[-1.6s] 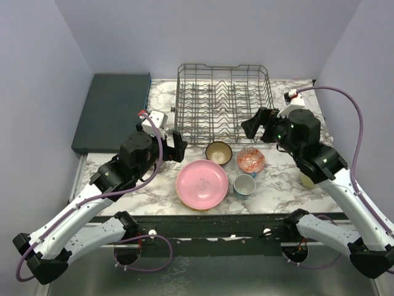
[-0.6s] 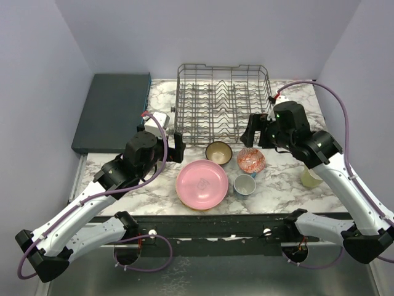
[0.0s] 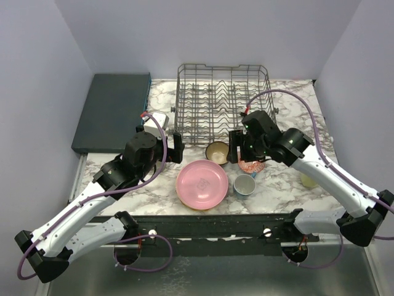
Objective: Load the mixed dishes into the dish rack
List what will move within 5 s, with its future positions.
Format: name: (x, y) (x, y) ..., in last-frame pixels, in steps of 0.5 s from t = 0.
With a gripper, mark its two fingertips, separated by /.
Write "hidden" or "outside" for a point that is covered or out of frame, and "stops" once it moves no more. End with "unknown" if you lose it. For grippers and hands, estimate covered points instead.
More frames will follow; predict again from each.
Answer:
robot's right gripper: (229, 157)/(245, 156) (225, 162)/(236, 160) (223, 164)/(230, 162) (224, 168)/(230, 167) (230, 165)/(236, 164) (244, 173)/(252, 173) (252, 186)/(260, 186) (250, 187)/(258, 188) (252, 189)/(256, 190) (254, 189)/(254, 189) (254, 184)/(254, 184)

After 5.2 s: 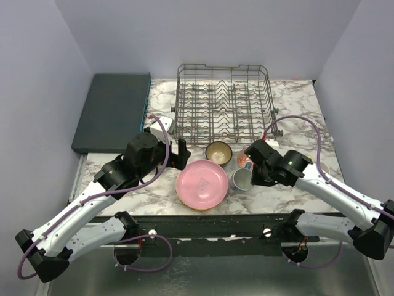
blue flowered mug: (242, 179) (229, 172) (220, 164) (213, 157) (205, 150) (201, 147) (196, 144) (192, 141) (188, 143) (185, 143) (184, 142)
robot's left gripper: (169, 144)/(190, 153) (177, 149)/(197, 159) (185, 154)/(201, 162) (180, 142)/(192, 147) (183, 140)/(186, 143) (185, 144)/(182, 144) stops
robot's right gripper: (254, 181)/(254, 181) (246, 174)/(246, 174) (227, 164)/(227, 164) (224, 154)/(224, 154) (220, 148)/(220, 148) (217, 147)/(217, 147) (207, 142)/(207, 142) (202, 137)/(202, 137) (197, 141)/(197, 141) (195, 139)/(195, 139) (194, 139)/(194, 139)

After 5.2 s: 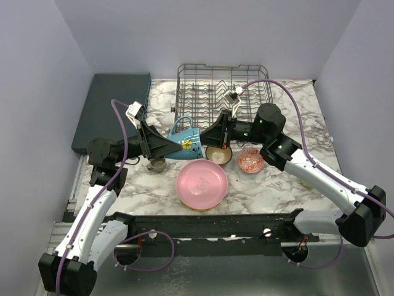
blue flowered mug: (184, 142) (185, 142) (186, 139) (188, 127) (190, 110) (190, 96) (204, 96) (198, 91) (195, 94) stops
robot's left gripper: (185, 146)/(182, 145) (185, 146)/(182, 144) (186, 144)/(184, 142) (184, 130)/(188, 127) (184, 115)/(192, 109) (181, 101)/(192, 94) (193, 97)/(208, 93) (187, 92)/(202, 89) (184, 96)/(200, 94) (183, 93)/(198, 92) (182, 97)/(196, 96)
robot's right gripper: (194, 138)/(194, 138) (197, 137)/(199, 134) (211, 138)/(215, 134) (224, 141)/(231, 138) (231, 144)/(240, 143) (233, 149)/(242, 148) (232, 160)/(240, 158) (232, 164)/(240, 163) (231, 165)/(239, 164) (230, 168)/(238, 168) (228, 168)/(236, 168)

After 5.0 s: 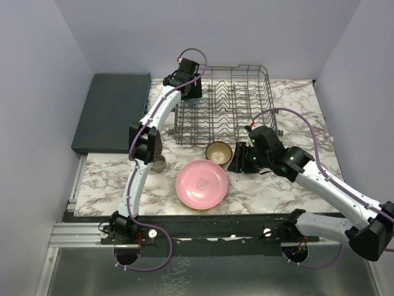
robot's right gripper: (228, 168)/(236, 168) (227, 169)/(235, 169) (227, 170)/(234, 170) (225, 170)/(233, 170) (225, 170)/(234, 170) (224, 171)/(234, 171) (224, 171)/(234, 171) (223, 171)/(234, 171) (223, 171)/(234, 171) (224, 171)/(235, 171) (235, 163)/(249, 163)

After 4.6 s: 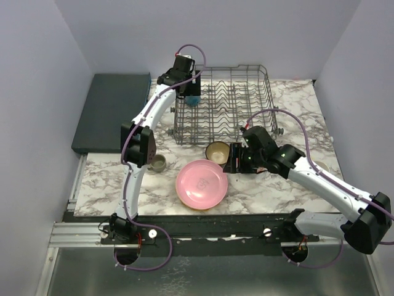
yellow-green mug: (315, 173) (315, 173) (315, 173) (315, 173) (315, 173) (315, 173) (315, 173) (314, 174) (312, 165) (310, 157) (300, 146)
robot's left gripper: (178, 93)/(196, 93) (183, 102)/(201, 104) (180, 124)/(199, 126) (182, 137)/(201, 141) (190, 153)/(207, 159) stops
robot's right gripper: (224, 170)/(236, 170) (238, 160)/(252, 161) (262, 146)/(277, 150) (287, 142)/(301, 149) (301, 154)/(314, 163) (307, 158)/(318, 168) (304, 160)/(312, 168) (302, 162)/(309, 168) (306, 167)/(306, 167) (305, 156)/(305, 156) (300, 140)/(300, 140)

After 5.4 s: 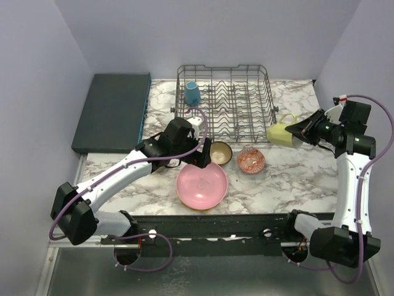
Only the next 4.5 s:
yellow-green mug: (284, 133) (265, 123) (242, 121) (224, 122) (211, 126) (203, 128) (200, 129) (199, 128) (198, 129) (196, 124)
robot's left gripper: (192, 153)/(211, 161) (205, 147)/(221, 153) (203, 133)/(213, 132) (203, 132)/(208, 129) (201, 131)/(204, 128) (201, 129)/(202, 126) (200, 130)/(201, 127) (200, 130)/(201, 127) (200, 132)/(201, 129) (195, 128)/(196, 124)
robot's right gripper: (288, 129)/(288, 129) (272, 120)/(272, 120) (249, 119)/(249, 119) (232, 120)/(232, 120) (220, 122)/(220, 122) (213, 125)/(213, 125) (208, 125)/(208, 125) (208, 123)/(208, 123) (210, 121)/(211, 124) (223, 118)/(227, 120)

